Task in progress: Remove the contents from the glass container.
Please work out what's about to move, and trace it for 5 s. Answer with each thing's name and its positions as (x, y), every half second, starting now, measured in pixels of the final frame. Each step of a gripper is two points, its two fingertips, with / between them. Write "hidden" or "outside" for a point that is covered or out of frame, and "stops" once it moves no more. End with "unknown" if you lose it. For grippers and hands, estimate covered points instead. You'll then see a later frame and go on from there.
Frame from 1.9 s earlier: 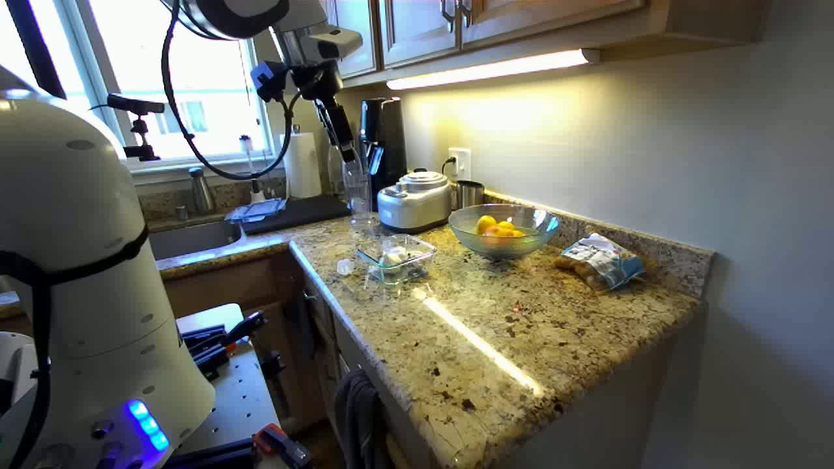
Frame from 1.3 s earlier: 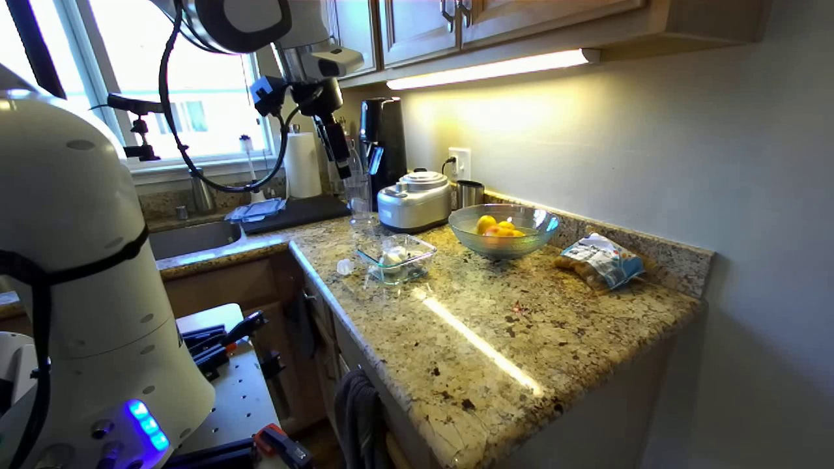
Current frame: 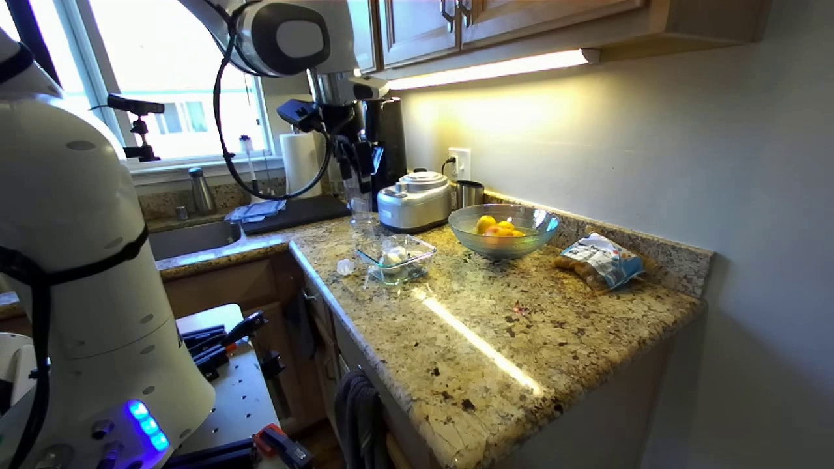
large white garlic bulb: (396, 257) (396, 257) (396, 257) (396, 257) (396, 257) (396, 257) (395, 254) (398, 245) (419, 230) (438, 239) (455, 264)
gripper: (367, 191)/(349, 179) (395, 216)/(373, 207) (404, 230)/(381, 220) (402, 234)/(379, 225) (402, 254)/(378, 245) (405, 267)/(381, 258) (401, 271)/(385, 265) (403, 255)/(387, 249) (424, 232)/(408, 226) (457, 241)/(443, 234) (467, 273)/(455, 263)

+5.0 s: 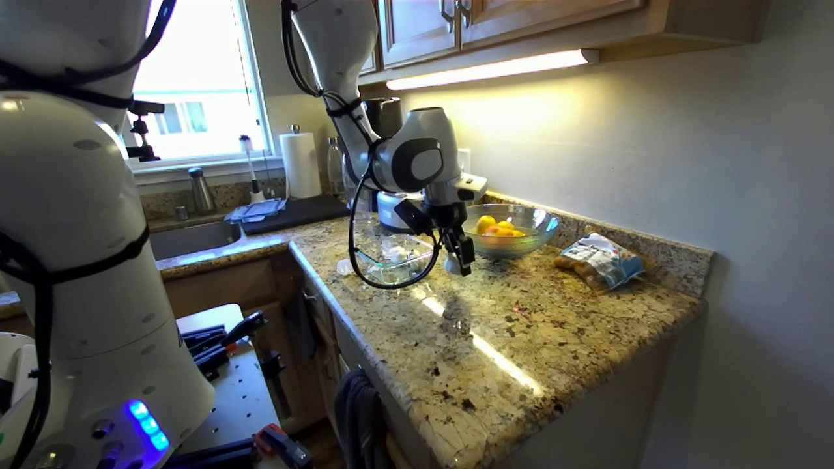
large white garlic bulb: (455, 264) (461, 277) (464, 285) stops
gripper: (467, 273)/(455, 263) (467, 287)/(456, 273) (470, 265)/(455, 250) (442, 230)/(424, 218) (405, 230)/(382, 221) (410, 246)/(383, 239) (416, 256)/(386, 251) (421, 254)/(390, 253) (431, 257)/(400, 259) (423, 265)/(408, 266) (424, 256)/(409, 256)

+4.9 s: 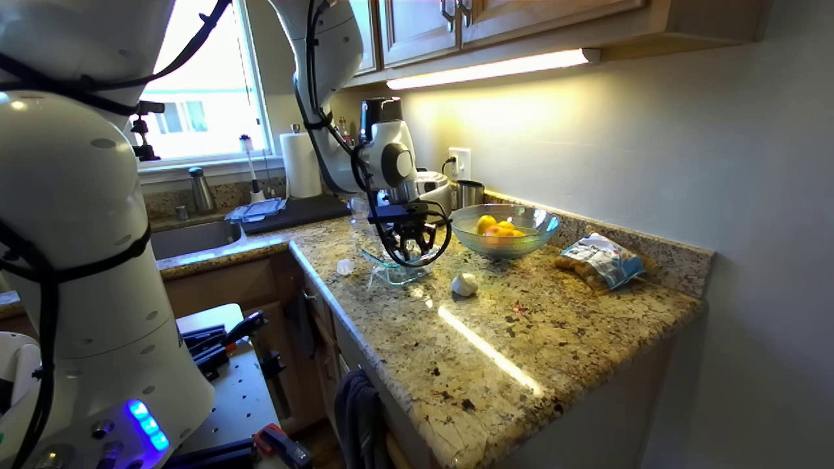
white garlic bulb: (413, 254) (433, 237) (454, 230) (445, 258) (434, 280) (431, 285) (431, 294) stops
gripper: (424, 261)/(409, 262) (433, 235)/(419, 236) (463, 233)/(450, 233) (459, 265)/(448, 263) (442, 288)/(432, 284) (440, 289)/(428, 282) (443, 276)/(424, 266) (425, 266)/(405, 257) (426, 233)/(402, 229) (412, 227)/(388, 224) (409, 243)/(385, 238)

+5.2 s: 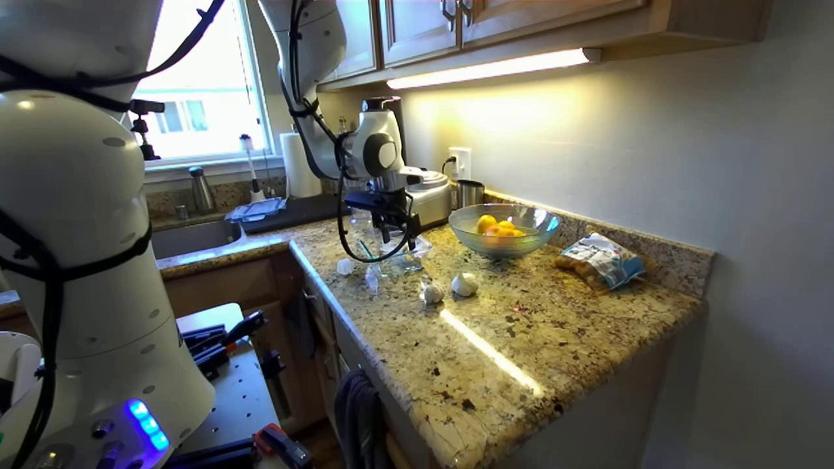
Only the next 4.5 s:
small garlic bulb: (391, 248) (395, 249) (397, 244) (403, 229) (419, 224) (433, 243) (431, 260) (429, 275) (430, 282) (430, 283)
gripper: (411, 248)/(387, 243) (411, 259)/(398, 255) (410, 255)/(400, 253) (406, 233)/(396, 231) (431, 224)/(421, 223) (440, 255)/(431, 252) (432, 276)/(424, 272) (437, 280)/(428, 276) (444, 271)/(427, 264) (446, 239)/(426, 231)

